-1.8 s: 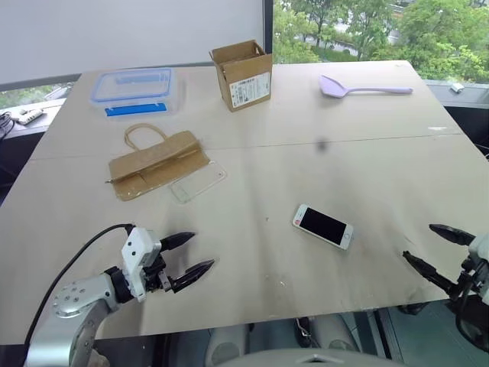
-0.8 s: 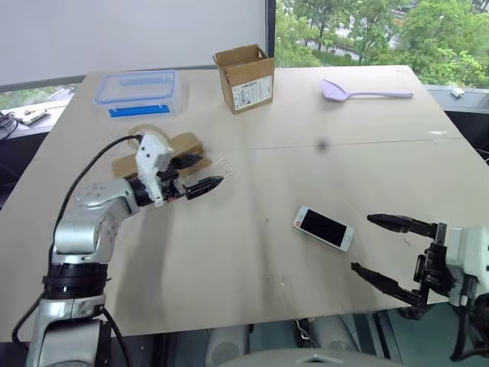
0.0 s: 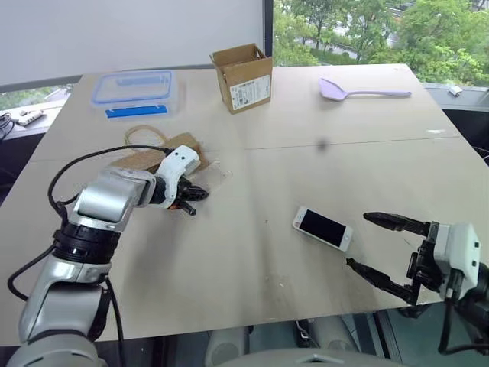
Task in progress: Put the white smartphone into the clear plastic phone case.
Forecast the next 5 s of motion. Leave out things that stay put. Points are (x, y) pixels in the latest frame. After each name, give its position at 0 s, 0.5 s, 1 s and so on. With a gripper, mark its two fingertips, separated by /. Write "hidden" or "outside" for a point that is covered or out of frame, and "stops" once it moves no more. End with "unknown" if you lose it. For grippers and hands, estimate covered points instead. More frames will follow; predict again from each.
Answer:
clear plastic phone case: (206, 180) (245, 184) (249, 186) (253, 188) (254, 187) (254, 191) (265, 207) (270, 211) (272, 211) (268, 207) (266, 211)
left gripper: (209, 195)/(205, 190) (253, 190)/(251, 186) (245, 198)/(250, 190) (238, 207)/(249, 194) (235, 212)/(247, 199) (250, 224)/(251, 218) (276, 238)/(276, 226) (264, 219)/(267, 207) (256, 215)/(260, 207) (253, 216)/(254, 213) (255, 222)/(254, 218)
right gripper: (346, 261)/(363, 216) (340, 259)/(358, 214) (340, 260)/(359, 216) (339, 261)/(360, 217) (339, 261)/(361, 219) (336, 260)/(358, 218) (335, 262)/(356, 219) (335, 261)/(356, 218) (336, 266)/(356, 220) (340, 268)/(359, 222) (350, 255)/(360, 210)

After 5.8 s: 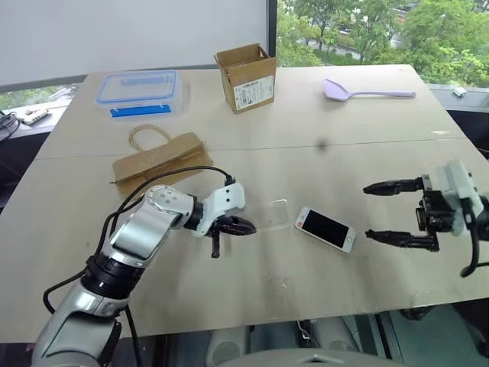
white smartphone: (324, 228) (324, 228) (324, 228) (324, 227) (326, 223) (314, 204) (274, 219) (266, 223) stops
left gripper: (257, 232)/(254, 226) (255, 240)/(254, 233) (252, 243)/(251, 220) (233, 239)/(229, 199) (228, 248)/(228, 203) (231, 246)/(225, 209) (217, 262)/(208, 227) (213, 266)/(205, 230) stops
right gripper: (365, 233)/(363, 190) (343, 238)/(349, 198) (332, 241)/(341, 205) (322, 243)/(334, 213) (321, 236)/(331, 213) (312, 219)/(317, 192) (276, 233)/(277, 204) (269, 236)/(268, 208) (268, 235)/(266, 207) (270, 234)/(268, 206) (268, 224)/(266, 199)

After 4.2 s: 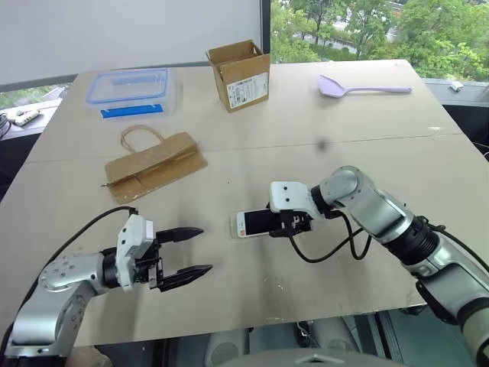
right gripper: (269, 234)/(267, 206) (270, 233)/(268, 205) (266, 217)/(265, 196) (250, 224)/(249, 219) (250, 225)/(250, 221) (251, 227)/(250, 222) (255, 231)/(254, 226) (263, 241)/(264, 236) (272, 251)/(274, 245) (269, 245)/(270, 240) (257, 242)/(258, 237)

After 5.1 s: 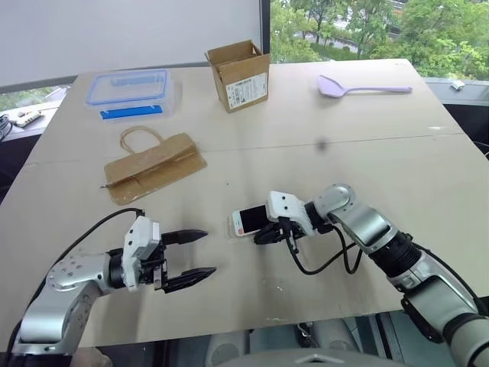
left gripper: (216, 268)/(209, 233) (216, 269)/(208, 234) (216, 270)/(207, 235) (215, 271)/(206, 236) (214, 268)/(205, 233) (216, 257)/(205, 225) (220, 242)/(204, 215) (221, 237)/(205, 212) (220, 235)/(203, 211) (217, 231)/(199, 207) (214, 226)/(199, 207)
right gripper: (254, 242)/(255, 236) (251, 233)/(251, 228) (247, 224)/(247, 220) (243, 225)/(243, 220) (245, 223)/(245, 219) (262, 217)/(262, 213) (297, 201)/(298, 197) (294, 217)/(294, 213) (301, 221)/(302, 217) (296, 219)/(297, 215) (289, 217)/(290, 213)

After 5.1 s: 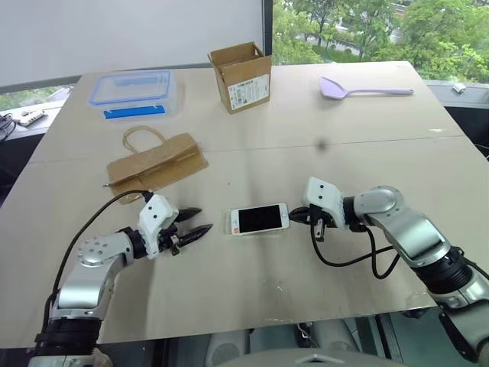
clear plastic phone case: (254, 219) (254, 219) (249, 223) (258, 222) (278, 209) (274, 213) stops
white smartphone: (259, 219) (258, 219) (250, 222) (259, 221) (279, 209) (274, 213) stops
left gripper: (213, 225)/(202, 209) (221, 227)/(219, 224) (221, 227)/(219, 224) (231, 230)/(228, 227) (251, 216)/(249, 213) (234, 212)/(232, 209) (241, 208)/(239, 204) (237, 214)/(234, 211) (242, 222)/(240, 219) (245, 220)/(243, 217) (253, 210)/(250, 207)
right gripper: (289, 217)/(290, 213) (287, 219)/(287, 216) (278, 226)/(279, 222) (287, 220)/(288, 216) (306, 210)/(306, 206) (311, 203)/(312, 199) (269, 201)/(270, 197) (267, 207)/(267, 204) (304, 202)/(304, 198) (284, 213)/(285, 209) (297, 204)/(297, 200)

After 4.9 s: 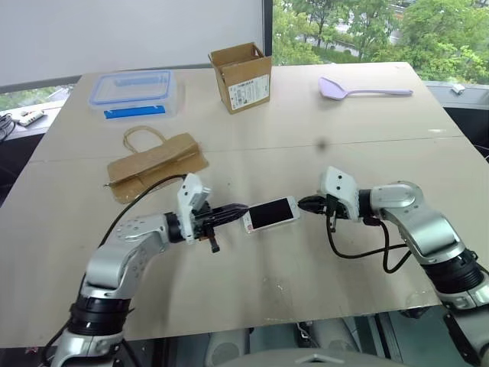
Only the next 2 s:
left gripper: (249, 209)/(247, 206) (267, 216)/(264, 213) (266, 218)/(264, 214) (266, 223)/(263, 220) (264, 227)/(262, 223)
right gripper: (297, 205)/(298, 201) (294, 198)/(295, 194) (288, 201)/(289, 197) (282, 206)/(283, 202) (281, 209)/(282, 205)

